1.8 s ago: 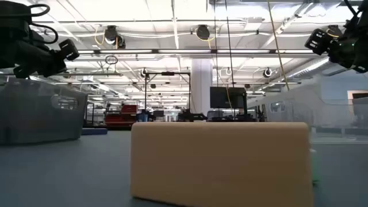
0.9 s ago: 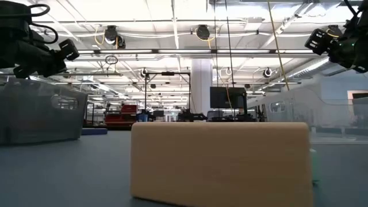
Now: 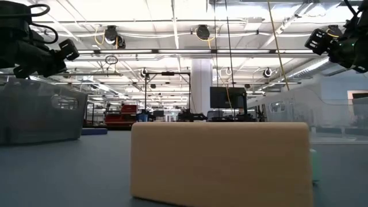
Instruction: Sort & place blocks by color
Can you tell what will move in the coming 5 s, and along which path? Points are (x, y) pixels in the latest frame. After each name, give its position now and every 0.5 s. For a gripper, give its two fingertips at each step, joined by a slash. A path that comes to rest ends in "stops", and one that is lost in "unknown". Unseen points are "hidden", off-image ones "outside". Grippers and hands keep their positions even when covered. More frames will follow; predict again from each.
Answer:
robot's right gripper: (317, 53)/(331, 58) (318, 52)/(331, 58) (317, 53)/(331, 58) (318, 52)/(331, 58) (311, 53)/(323, 60) (279, 47)/(281, 59) (276, 46)/(275, 59) (276, 37)/(276, 49) (268, 33)/(269, 42) (277, 79)/(287, 84) (270, 101)/(281, 104)

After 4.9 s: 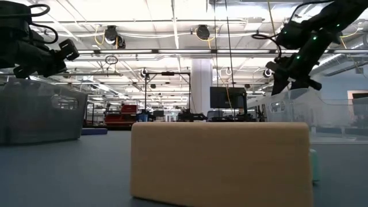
light green cylinder block: hidden hidden hidden hidden hidden hidden (250, 54) (299, 83) (320, 108) (323, 123) (323, 123)
robot's right gripper: (271, 97)/(282, 101) (271, 111)/(282, 111) (271, 120)/(276, 119) (258, 96)/(263, 97) (226, 14)/(227, 20) outside/(219, 7) (241, 46)/(243, 56) (287, 67)/(291, 75) (305, 83)/(313, 92) (261, 37)/(263, 62) (263, 80)/(266, 85)

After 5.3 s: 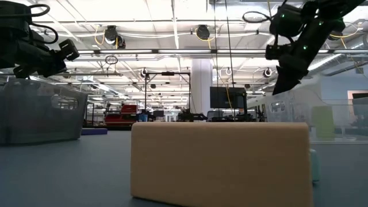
dark purple flat block: hidden hidden hidden hidden hidden hidden hidden hidden (201, 6) (198, 6) (217, 2)
clear plastic bin: (324, 117) (324, 117) (322, 109) (327, 113) (330, 116) stops
robot's right gripper: (274, 97)/(277, 97) (293, 119)/(287, 115) (289, 130)/(280, 125) (292, 131)/(284, 127) (290, 125)/(283, 122) (291, 133)/(284, 131) (287, 134)/(285, 133) (251, 109)/(253, 109) (202, 7)/(203, 12) outside/(197, 4) outside/(212, 7)

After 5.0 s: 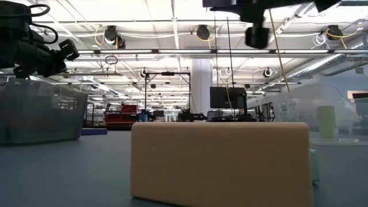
light green arch block: hidden hidden hidden hidden hidden hidden hidden hidden hidden (192, 110) (185, 61)
robot's right gripper: outside/(212, 7) outside outside outside outside (198, 62)/(208, 74) (186, 101)/(198, 107) (187, 117)/(199, 119) (193, 126)/(197, 126) (187, 109)/(188, 110) (181, 51)/(182, 52)

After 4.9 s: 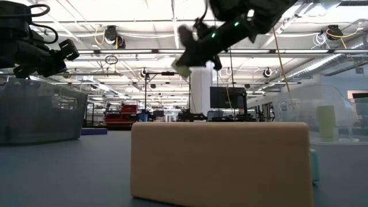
light green arch block: (182, 67) (196, 36) (201, 34) (232, 49) (306, 65) (328, 96) (334, 131) stops
robot's left gripper: (67, 69)/(67, 69) (67, 69)/(67, 69) (67, 69)/(67, 69) (67, 69)/(67, 69) (67, 69)/(67, 69) (67, 69)/(67, 69) (67, 69)/(67, 69) (67, 69)/(67, 69) (66, 62)/(66, 62) (70, 57)/(70, 57) (79, 55)/(79, 55)
robot's right gripper: (179, 63)/(180, 64) (199, 18)/(199, 20) (199, 24)/(200, 26) (224, 44)/(224, 46) (298, 63)/(300, 65) (323, 71)/(325, 74) (322, 69)/(326, 75) (293, 48)/(290, 61) (270, 45)/(267, 54) (257, 48)/(256, 56) (255, 52)/(254, 58)

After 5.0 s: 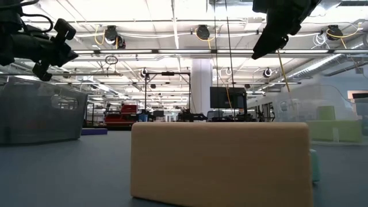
robot's left gripper: (79, 55)/(79, 55) (80, 58)/(80, 58) (82, 58)/(82, 58) (86, 57)/(86, 57) (92, 23)/(92, 23) (101, 32)/(101, 32) (97, 75)/(101, 71) (65, 111)/(75, 110) (70, 125)/(80, 124) (70, 129)/(79, 129) (73, 128)/(82, 128)
robot's right gripper: (255, 52)/(254, 58) (264, 76)/(262, 79) (254, 69)/(253, 74) (252, 67)/(251, 72) (252, 67)/(251, 72) (248, 63)/(247, 68) (246, 60)/(245, 66) (246, 61)/(245, 65) (249, 64)/(247, 67) (251, 66)/(248, 69) (252, 67)/(249, 70)

